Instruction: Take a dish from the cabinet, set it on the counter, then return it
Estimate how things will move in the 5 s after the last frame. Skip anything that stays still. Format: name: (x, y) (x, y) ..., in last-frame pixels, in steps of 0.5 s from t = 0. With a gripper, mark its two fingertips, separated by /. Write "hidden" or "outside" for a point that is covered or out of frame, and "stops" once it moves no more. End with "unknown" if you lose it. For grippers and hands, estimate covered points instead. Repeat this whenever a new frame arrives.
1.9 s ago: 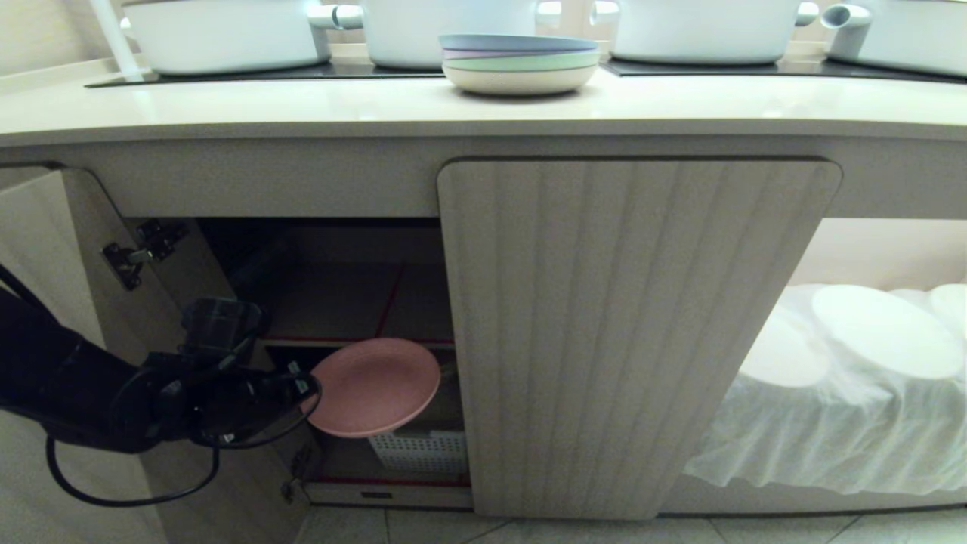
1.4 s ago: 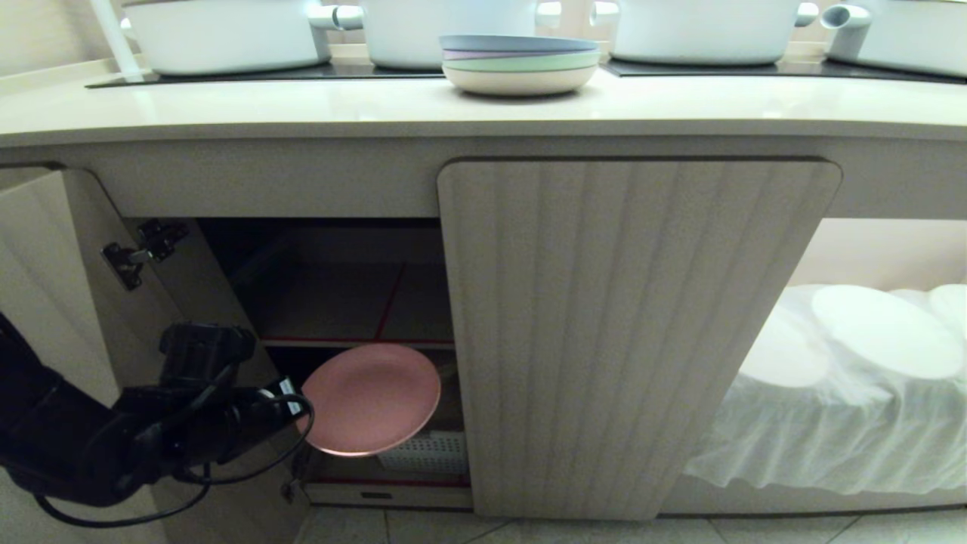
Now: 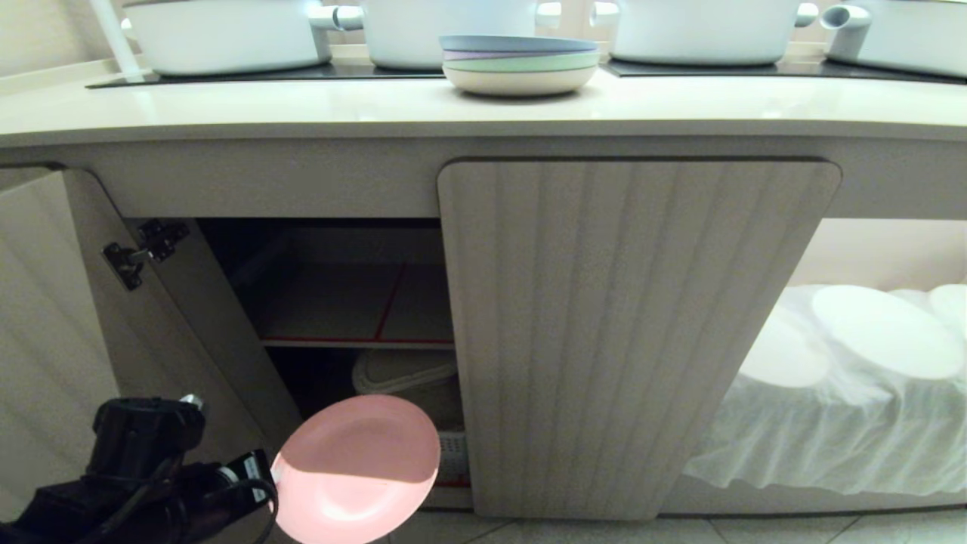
pink plate: (355, 470) (349, 481) (344, 492) (338, 502) stops
robot's left gripper: (265, 473)/(267, 471) (249, 503)/(251, 502) (242, 515)/(244, 513) (239, 523)/(241, 521) stops

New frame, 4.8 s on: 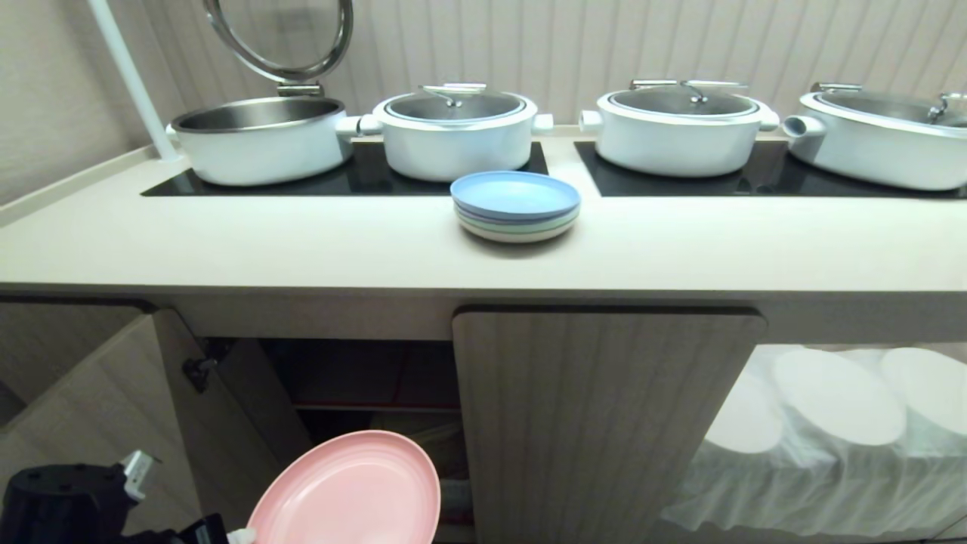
pink plate: (341, 509) (341, 509) (341, 508) (341, 507) (341, 506) (343, 505) (348, 483) (350, 440) (350, 389) (349, 339) (342, 330)
robot's left gripper: (241, 530)/(243, 528) (241, 530)/(243, 528) (241, 529)/(243, 527) (240, 528)/(243, 526) (240, 527)/(242, 525) (240, 527)/(243, 526) (246, 504)/(248, 502) (259, 448)/(261, 447) (268, 387)/(270, 385) (263, 352)/(265, 351) (263, 342)/(265, 341)

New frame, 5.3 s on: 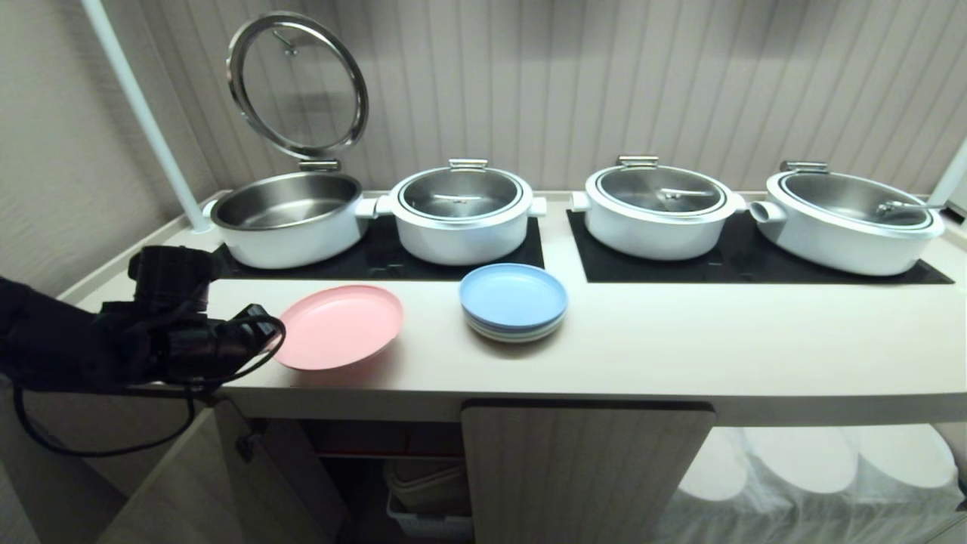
robot's left gripper: (260, 345)/(262, 344) (268, 343)/(270, 342) (273, 344)/(274, 343) (277, 345)/(278, 344) (282, 343)/(283, 342) (283, 340)/(285, 339) (285, 341)/(286, 339) (286, 340)/(287, 339) (286, 340)/(287, 339) (286, 340)/(287, 339) (286, 344)/(296, 335)

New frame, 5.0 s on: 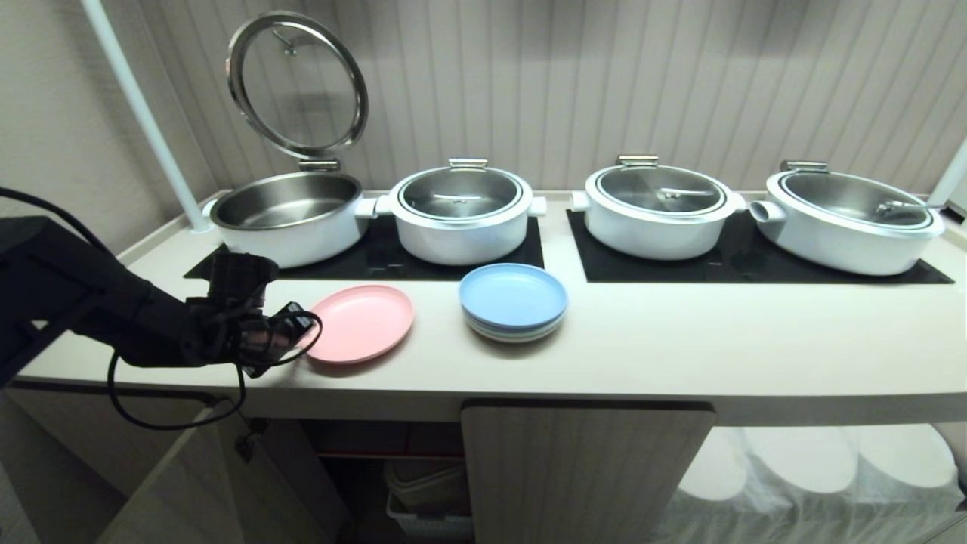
robot's left gripper: (286, 344)/(296, 335) (273, 351)/(306, 321) (262, 347)/(304, 309) (252, 328)/(300, 291) (240, 336)/(296, 302) (238, 344)/(298, 313) (248, 341)/(296, 317) (273, 331)/(274, 330) (285, 345)/(287, 344) (269, 374)/(272, 374) (205, 415)/(208, 414)

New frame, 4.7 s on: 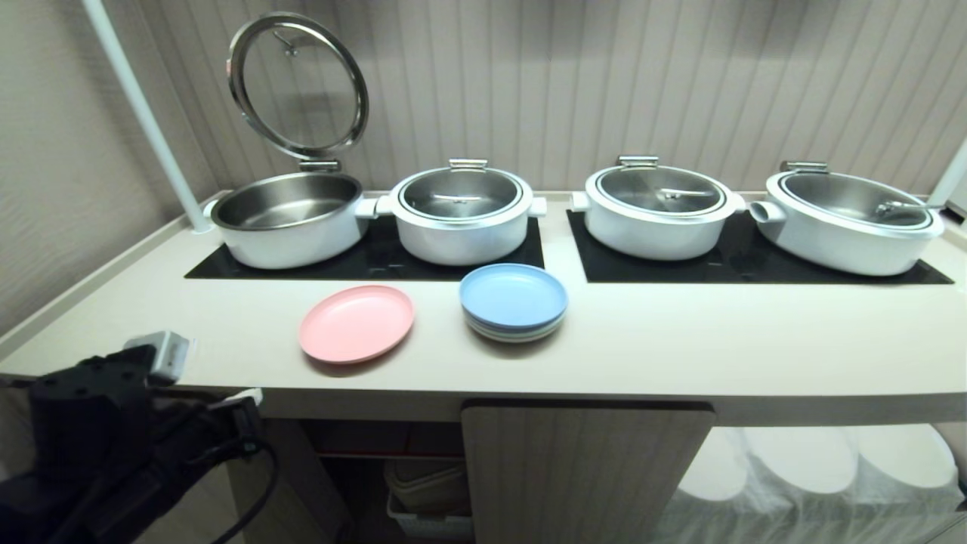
robot's left gripper: (245, 392)/(247, 391) (163, 417)/(166, 416) (75, 426)/(78, 425) (27, 495)/(31, 494) outside outside stops

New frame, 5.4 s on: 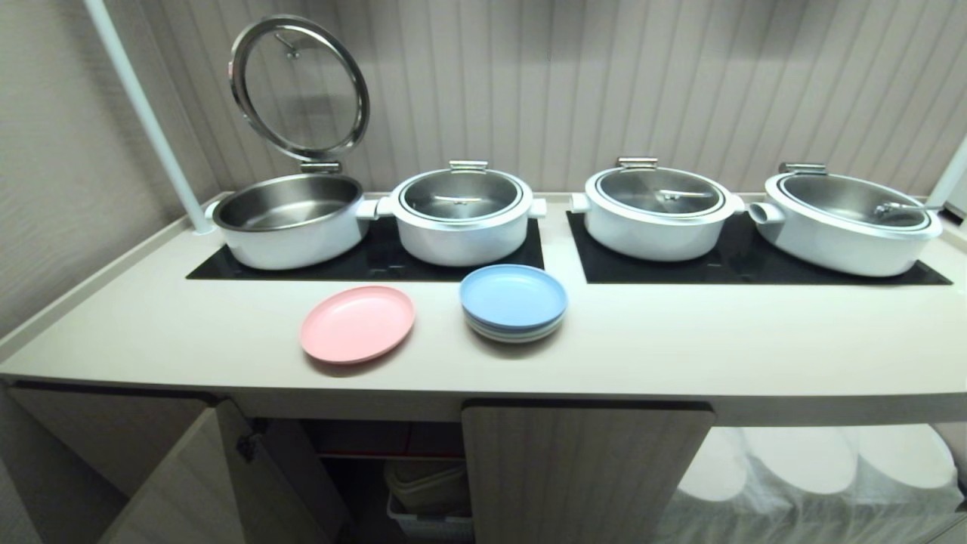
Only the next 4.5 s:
robot's left gripper: outside outside outside outside outside (5, 537)/(8, 539) (89, 435)/(92, 435) (180, 387)/(183, 386) (236, 350)/(239, 350) (259, 344)/(261, 344)

